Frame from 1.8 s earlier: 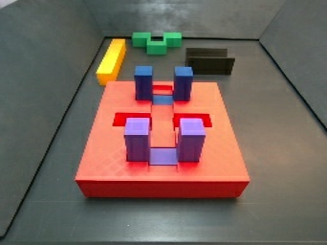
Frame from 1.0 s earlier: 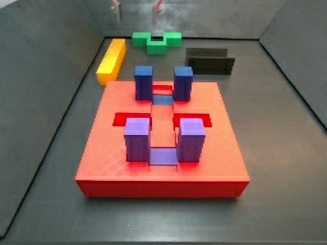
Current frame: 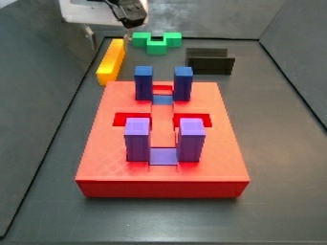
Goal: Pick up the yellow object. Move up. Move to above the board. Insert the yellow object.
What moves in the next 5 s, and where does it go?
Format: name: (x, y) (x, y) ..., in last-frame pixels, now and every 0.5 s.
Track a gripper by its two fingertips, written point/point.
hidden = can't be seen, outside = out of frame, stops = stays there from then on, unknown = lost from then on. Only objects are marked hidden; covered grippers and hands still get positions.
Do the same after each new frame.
yellow bar: (112, 60) (112, 60) (112, 60) (112, 59) (109, 60) (108, 60) (104, 31) (101, 8) hidden hidden hidden
gripper: (125, 50)/(95, 48) (126, 58)/(96, 55) (125, 62)/(96, 59) (119, 60)/(106, 59) (116, 60)/(103, 59) (116, 60)/(102, 59) (114, 46)/(100, 45) outside outside outside outside

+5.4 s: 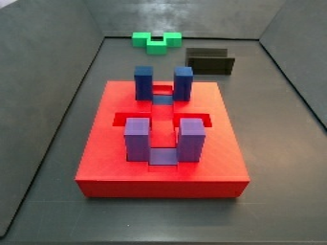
yellow bar: hidden hidden hidden (175, 75) (174, 74) (173, 73) (176, 76) (174, 82) (167, 91) (169, 100) (167, 112)
gripper: outside outside (193, 51)/(165, 48) (185, 68)/(158, 66) (184, 69)/(157, 67) (184, 65)/(156, 63) (191, 66)/(164, 64) (183, 75)/(157, 73) (177, 85)/(152, 83) (181, 95)/(157, 93) (178, 106)/(156, 104)

